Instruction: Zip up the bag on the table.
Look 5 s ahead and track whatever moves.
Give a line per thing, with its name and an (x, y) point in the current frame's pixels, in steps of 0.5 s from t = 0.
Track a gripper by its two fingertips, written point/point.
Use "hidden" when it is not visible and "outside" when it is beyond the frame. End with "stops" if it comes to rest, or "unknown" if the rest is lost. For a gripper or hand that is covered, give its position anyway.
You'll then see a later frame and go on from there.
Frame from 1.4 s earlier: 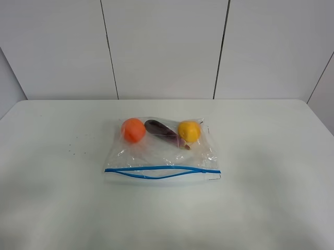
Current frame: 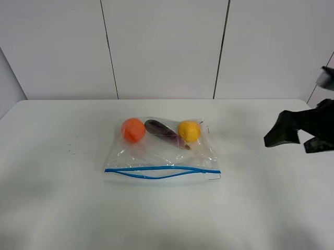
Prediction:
clear zip bag with blue zipper: (162, 148) (162, 148) (162, 148) (162, 148) (162, 148) (160, 146) (159, 145) (158, 144) (157, 141) (157, 138) (157, 135)
right gripper: (265, 144)/(306, 151) (241, 148)/(273, 156) (217, 153)/(240, 161) (203, 156)/(221, 165) (200, 157)/(213, 166) (202, 160)/(206, 165) (203, 161)/(205, 165) (201, 159)/(203, 163) (200, 156)/(202, 160) (200, 151)/(202, 155) (200, 147)/(202, 151)

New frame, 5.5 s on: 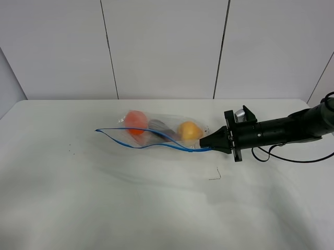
clear zip bag with blue zipper: (157, 132) (157, 132) (157, 132) (157, 132) (157, 132) (157, 129) (157, 127) (157, 126) (157, 125) (157, 124) (156, 122)
left gripper: outside outside (43, 128)/(8, 142) (115, 123)/(90, 142) (171, 133)/(167, 155) (188, 136)/(191, 156) (190, 136)/(192, 153) (190, 137)/(192, 149) (191, 137)/(192, 144) (189, 137)/(190, 138) (174, 128)/(175, 130)
right gripper: (200, 143)/(201, 146) (200, 143)/(201, 146) (200, 143)/(201, 146) (200, 143)/(201, 146) (200, 142)/(201, 146) (200, 137)/(201, 140) (200, 134)/(201, 137) (199, 133)/(200, 136) (199, 132)/(200, 135) (198, 130)/(199, 133) (198, 128)/(198, 131)

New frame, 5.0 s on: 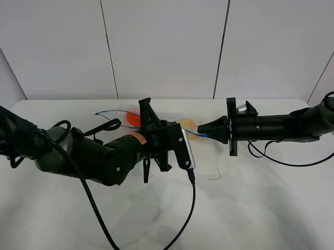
left gripper: (176, 129)/(176, 130) (153, 121)/(154, 123) (133, 115)/(134, 116) (118, 110)/(118, 112) (112, 108)/(113, 110) (104, 104)/(107, 110) (78, 102)/(87, 115) (72, 98)/(88, 108) (62, 107)/(82, 114) (51, 117)/(75, 120) (40, 127)/(68, 127)

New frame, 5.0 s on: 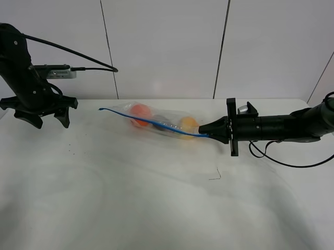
clear zip bag with blue zipper: (157, 121) (157, 122) (157, 122) (157, 122) (157, 123) (157, 124) (156, 135) (156, 143) (157, 148) stops
orange fruit: (140, 115) (140, 115) (140, 116) (140, 116) (140, 116) (139, 117) (138, 120) (137, 122) stops
purple eggplant: (164, 124) (164, 124) (164, 125) (164, 125) (164, 125) (164, 125) (165, 130) (165, 133) stops
yellow pear: (189, 128) (189, 128) (189, 128) (189, 128) (189, 128) (190, 129) (190, 133) (190, 135) stops
left gripper: (40, 128)/(67, 128) (26, 128)/(56, 127) (2, 137)/(37, 136) outside outside outside outside outside outside outside outside
right gripper: (199, 128)/(199, 131) (199, 129)/(199, 132) (199, 130)/(199, 133) (199, 130)/(199, 133) (199, 131)/(199, 134) (199, 131)/(199, 135) (198, 128)/(205, 148) (221, 128)/(239, 143) (250, 129)/(282, 131) (272, 150)/(305, 153) (293, 171)/(328, 174)

